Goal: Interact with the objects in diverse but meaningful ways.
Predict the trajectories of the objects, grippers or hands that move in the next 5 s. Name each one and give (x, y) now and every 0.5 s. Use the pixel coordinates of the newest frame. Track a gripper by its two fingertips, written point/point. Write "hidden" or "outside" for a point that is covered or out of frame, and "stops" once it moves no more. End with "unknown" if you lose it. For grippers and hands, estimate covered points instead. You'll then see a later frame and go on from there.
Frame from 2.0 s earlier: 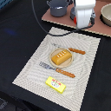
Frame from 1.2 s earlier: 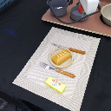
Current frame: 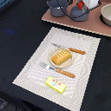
red tomato: (82, 5) (81, 6) (80, 10) (78, 11) (78, 11) (81, 11) (80, 12) (79, 12) (80, 12) (80, 12) (79, 12)
gripper: (84, 8)/(81, 4) (83, 9)/(79, 5) (85, 7)/(79, 1) (86, 7)/outside (85, 9)/(81, 1) (82, 11)/(83, 3) (82, 10)/(84, 2) (83, 10)/(85, 2) (82, 13)/(85, 5) (79, 16)/(83, 8) (76, 18)/(80, 9)

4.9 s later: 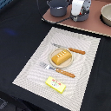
red tomato: (79, 12) (79, 12) hidden hidden hidden hidden hidden hidden hidden hidden (81, 22)
gray frying pan: (80, 13) (80, 13) (80, 13) (80, 13) (80, 13) (80, 13) (80, 13) (79, 13) (78, 14) (79, 17) (79, 21)
gripper: (77, 17)/(80, 9) (75, 19)/(78, 11) (74, 20)/(78, 12) (74, 20)/(78, 12) (74, 21)/(77, 13) (73, 22)/(77, 14) (73, 23)/(77, 15) (75, 20)/(76, 17) (75, 19)/(75, 18) (75, 21)/(75, 21) (74, 27)/(74, 27)

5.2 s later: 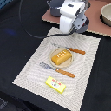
red tomato: (81, 22) hidden hidden hidden hidden (47, 33) (46, 37) (45, 41) (40, 43) (38, 44) (37, 45)
gray frying pan: (79, 23) (75, 30) (69, 35) (62, 36) (55, 36) (49, 37) (45, 39) (41, 41) (35, 42) (33, 43) (32, 44)
gripper: (73, 29)/(73, 29) (67, 36)/(67, 36) (60, 42)/(60, 41) (55, 42)/(55, 42) (47, 41)/(47, 41) (39, 42)/(39, 42) (34, 44)/(34, 44) (32, 46)/(32, 46) (28, 49)/(28, 49) (25, 52)/(25, 52) (25, 55)/(28, 51)

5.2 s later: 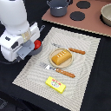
red tomato: (36, 45) (34, 46) (27, 47) (27, 47) (28, 46) (30, 45) (32, 44) stops
gripper: (24, 56)/(30, 50) (21, 51)/(32, 41) (27, 44)/(38, 34) (38, 40)/(48, 30) (46, 39)/(52, 28) (52, 46)/(52, 34) (55, 49)/(54, 37) (60, 50)/(58, 38) (63, 55)/(62, 42) (63, 57)/(61, 45) (63, 58)/(59, 46)

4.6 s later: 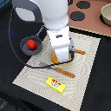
toy bread loaf: (62, 57) (62, 57) (62, 57) (61, 57) (61, 58) (61, 58) (61, 59) (61, 57) (63, 50) (66, 38) (67, 30)
gripper: (63, 58)/(60, 45) (62, 59)/(59, 47) (61, 62)/(58, 49) (61, 63)/(58, 51) (61, 64)/(59, 51) (61, 63)/(60, 54) (61, 62)/(60, 54) (61, 62)/(60, 54) (64, 53)/(60, 46) (71, 40)/(65, 33) (73, 31)/(67, 25)

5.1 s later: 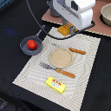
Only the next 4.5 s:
toy bread loaf: (67, 29) (63, 26) (61, 26) (60, 30) (59, 34) (59, 36) stops
gripper: (72, 30)/(66, 25) (68, 28)/(61, 22) (65, 27)/(59, 22) (63, 30)/(58, 25) (62, 36)/(57, 30) (62, 37)/(57, 32) (66, 36)/(58, 28) (70, 29)/(61, 21) (73, 23)/(64, 17) (77, 17)/(66, 12)

